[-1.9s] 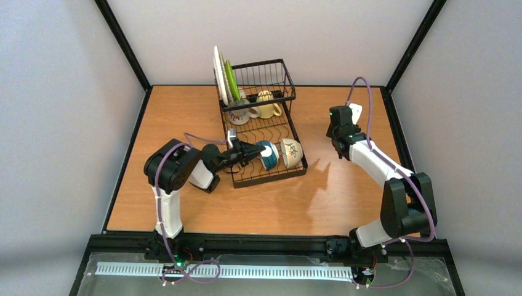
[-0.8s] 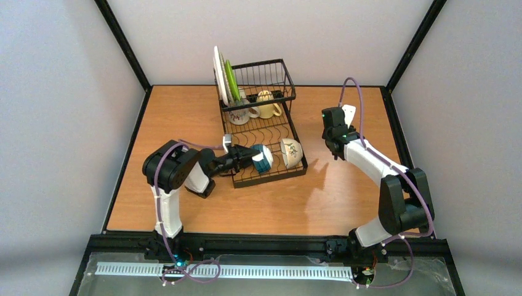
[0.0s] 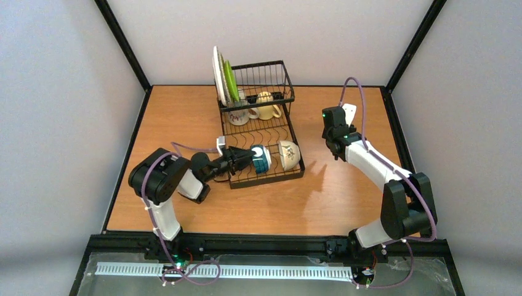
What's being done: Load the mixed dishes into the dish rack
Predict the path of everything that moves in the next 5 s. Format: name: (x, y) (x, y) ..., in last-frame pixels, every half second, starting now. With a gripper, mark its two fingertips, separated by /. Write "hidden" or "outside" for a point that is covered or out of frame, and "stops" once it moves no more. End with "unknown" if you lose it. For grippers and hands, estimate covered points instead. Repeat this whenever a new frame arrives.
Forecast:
left gripper: (255, 152)/(252, 159) (255, 152)/(252, 159) (256, 156)/(252, 161) (252, 152)/(248, 157) (247, 149)/(243, 154) (234, 148)/(231, 152) (225, 148)/(222, 152) (225, 147)/(222, 152) (225, 147)/(223, 152) stops
right gripper: (336, 159)/(343, 159) (336, 159)/(343, 159) (336, 159)/(343, 159) (329, 146)/(334, 147) (321, 133)/(326, 135) (312, 121)/(313, 130) (303, 115)/(302, 129) (295, 116)/(295, 129) (289, 116)/(289, 129) stops

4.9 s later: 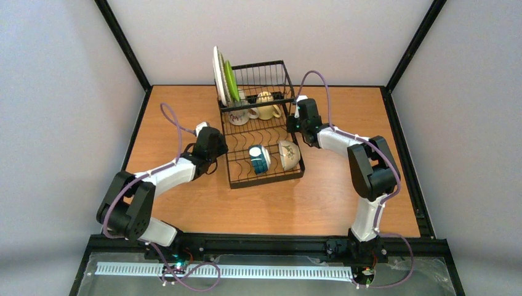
black wire dish rack: (260, 128) (260, 128) (263, 128) (268, 130) (272, 131) stops
left gripper: (228, 146)/(226, 151) (230, 145)/(228, 151) (233, 143)/(231, 148) (237, 140)/(235, 146) (240, 138)/(238, 145) (241, 139)/(238, 145) (241, 140)/(238, 145) (244, 143)/(241, 148) (244, 146)/(241, 151) (244, 147)/(241, 153) (244, 151)/(242, 157)
right gripper: (288, 118)/(288, 131) (287, 118)/(287, 131) (290, 121)/(289, 133) (295, 126)/(294, 137) (299, 129)/(297, 140) (299, 130)/(297, 141) (301, 131)/(299, 142) (309, 130)/(308, 140) stops

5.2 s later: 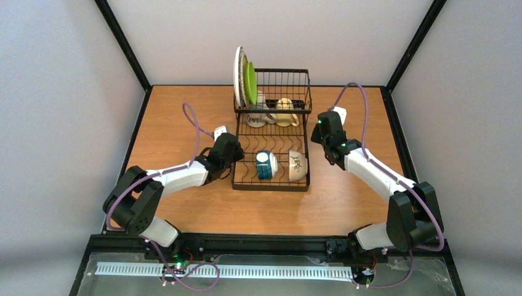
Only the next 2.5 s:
left gripper: (245, 153)/(242, 159) (245, 156)/(243, 162) (225, 129)/(225, 139) (208, 107)/(209, 119) (202, 101)/(203, 114) (196, 95)/(197, 108)
right gripper: (313, 132)/(312, 141) (315, 132)/(313, 141) (328, 115)/(326, 124) (338, 101)/(335, 111) stops

